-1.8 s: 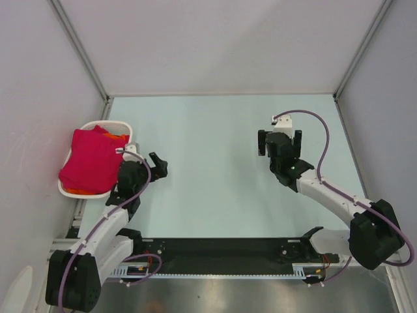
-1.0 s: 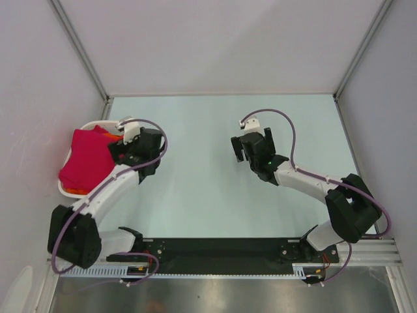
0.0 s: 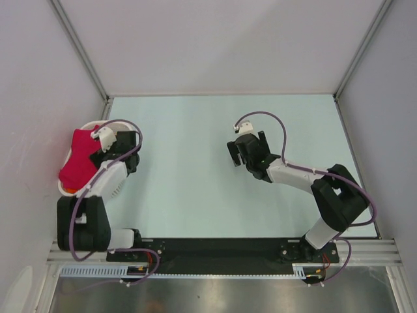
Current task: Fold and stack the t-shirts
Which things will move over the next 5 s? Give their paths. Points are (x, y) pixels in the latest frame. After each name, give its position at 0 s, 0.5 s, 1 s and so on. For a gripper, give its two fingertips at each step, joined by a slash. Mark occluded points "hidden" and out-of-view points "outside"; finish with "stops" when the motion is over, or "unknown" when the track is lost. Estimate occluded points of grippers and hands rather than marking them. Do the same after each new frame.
crimson t-shirt: (91, 160) (91, 155) (109, 144) (139, 134) (218, 137) (227, 144) (229, 146) (229, 146) (229, 146) (232, 149) (236, 154)
robot's left gripper: (99, 170)/(116, 157) (109, 162)/(109, 162) (109, 157)/(109, 157) (153, 136)/(153, 136) (232, 143)/(232, 143) (215, 149)/(236, 154) (190, 143)/(208, 143) (194, 133)/(213, 132) (209, 139)/(216, 138) (216, 138)/(216, 138) (254, 156)/(254, 156)
robot's right gripper: (239, 154)/(259, 147) (237, 156)/(257, 148) (236, 156)/(256, 149) (248, 146)/(269, 142) (267, 135)/(290, 135) (267, 137)/(290, 137) (266, 139)/(289, 139) (264, 139)/(287, 139) (264, 140)/(286, 140) (264, 140)/(286, 140) (267, 138)/(290, 139)

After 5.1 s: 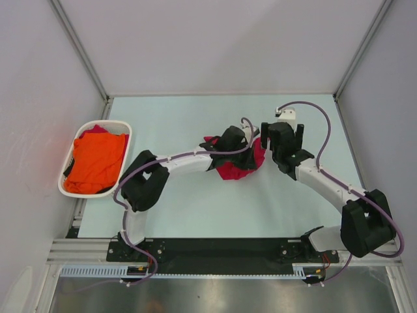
crimson t-shirt: (237, 157) (246, 164) (249, 165) (248, 165) (248, 165) (245, 163) (240, 159) (235, 156) (225, 149) (224, 152) (223, 153)
robot's left gripper: (256, 167)/(256, 167) (236, 180)/(252, 188) (217, 168)/(235, 175) (215, 162)/(232, 165) (214, 161)/(231, 164) (214, 162)/(231, 163) (232, 148)/(232, 148) (210, 120)/(210, 120) (194, 100)/(194, 100) (184, 116)/(184, 116) (184, 119)/(184, 119)
robot's right gripper: (269, 137)/(292, 139) (270, 137)/(293, 139) (268, 139)/(291, 140) (261, 145)/(283, 146) (258, 149)/(280, 149) (257, 148)/(279, 148) (257, 149)/(279, 149) (256, 151)/(278, 151) (249, 152)/(268, 152) (233, 159)/(249, 160) (218, 157)/(234, 156)

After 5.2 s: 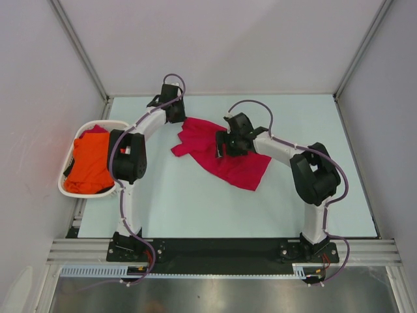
crimson t-shirt: (223, 153) (222, 152) (221, 151) (221, 151) (223, 149) (231, 147) (236, 147) (236, 147) (235, 147) (233, 147) (232, 147)
robot's left gripper: (184, 120)/(184, 120) (180, 120)/(180, 120) (177, 118)/(177, 118) (177, 118)/(177, 118) (174, 118)/(174, 118) (157, 121)/(157, 121) (143, 131)/(160, 123) (169, 146)/(185, 140) (188, 149)/(188, 149) (182, 136)/(182, 136) (181, 131)/(181, 131)
robot's right gripper: (217, 156)/(233, 155) (233, 152)/(233, 152) (236, 148)/(254, 146) (224, 158)/(238, 155) (248, 152)/(248, 152) (317, 136)/(317, 136) (292, 140)/(313, 146) (277, 145)/(299, 150) (271, 149)/(293, 153) (255, 166)/(276, 164) (260, 165)/(277, 159)

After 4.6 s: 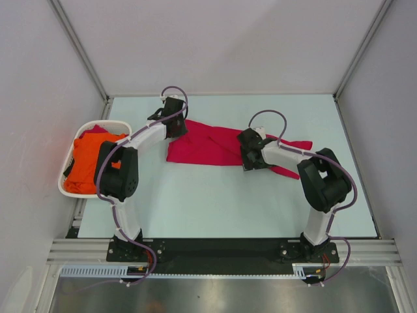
crimson t-shirt: (233, 147) (231, 147) (231, 147) (231, 147) (231, 147) (231, 147) (228, 147) (217, 145) stops
robot's left gripper: (182, 133)/(182, 133) (180, 131)/(180, 131) (178, 134)/(178, 134) (179, 135)/(179, 135) (179, 135)/(179, 135) (179, 137)/(179, 137) (176, 136)/(176, 136) (166, 123)/(166, 123) (156, 127)/(176, 124) (171, 141)/(189, 139) (185, 142)/(193, 141)
robot's right gripper: (253, 167)/(274, 164) (262, 166)/(279, 160) (276, 167)/(293, 162) (275, 168)/(292, 162) (270, 166)/(287, 160) (270, 159)/(278, 158) (278, 154)/(278, 154) (280, 139)/(280, 139) (279, 139)/(279, 139) (277, 143)/(277, 143) (276, 143)/(276, 143)

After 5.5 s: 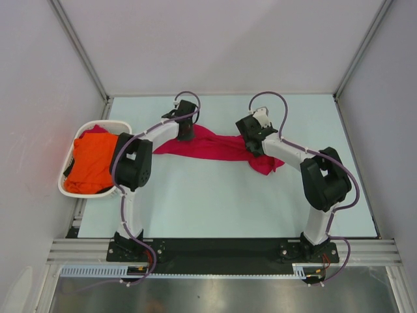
crimson t-shirt: (220, 146) (214, 143) (205, 150) (192, 175) (197, 174) (198, 174) (196, 177) (202, 177) (211, 176) (219, 174) (226, 174)
robot's left gripper: (187, 139)/(187, 139) (168, 106)/(168, 106) (131, 119)/(131, 119) (80, 144)/(80, 144) (131, 130)/(131, 130) (153, 126)/(153, 126) (154, 128)/(154, 128) (162, 131)/(162, 131) (163, 135)/(163, 135) (170, 137)/(170, 137) (173, 138)/(173, 138)
robot's right gripper: (276, 143)/(276, 143) (280, 122)/(280, 122) (293, 133)/(293, 133) (264, 165)/(264, 165) (286, 146)/(286, 146) (260, 152)/(260, 152) (263, 167)/(263, 167) (259, 160)/(259, 160) (288, 153)/(288, 153) (300, 153)/(300, 153) (301, 146)/(301, 146)

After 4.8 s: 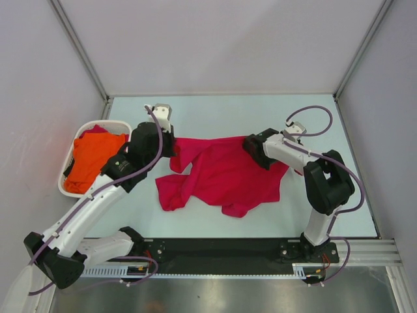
crimson t-shirt: (225, 172) (227, 175) (226, 179) (228, 178) (232, 175) (243, 172) (248, 171) stops
robot's left gripper: (174, 139)/(174, 139) (175, 140)/(175, 140) (181, 142)/(181, 142) (188, 146)/(188, 146) (189, 147)/(189, 147) (180, 130)/(185, 130) (170, 138)/(192, 139) (198, 123)/(222, 129) (275, 106)/(296, 126) (252, 94)/(278, 109) (171, 80)/(198, 80)
robot's right gripper: (304, 146)/(304, 146) (303, 141)/(303, 141) (288, 138)/(288, 138) (303, 141)/(303, 141) (308, 150)/(308, 150) (316, 137)/(320, 143) (286, 132)/(301, 145) (266, 133)/(286, 145) (260, 140)/(279, 152) (264, 143)/(283, 155) (276, 145)/(294, 157)

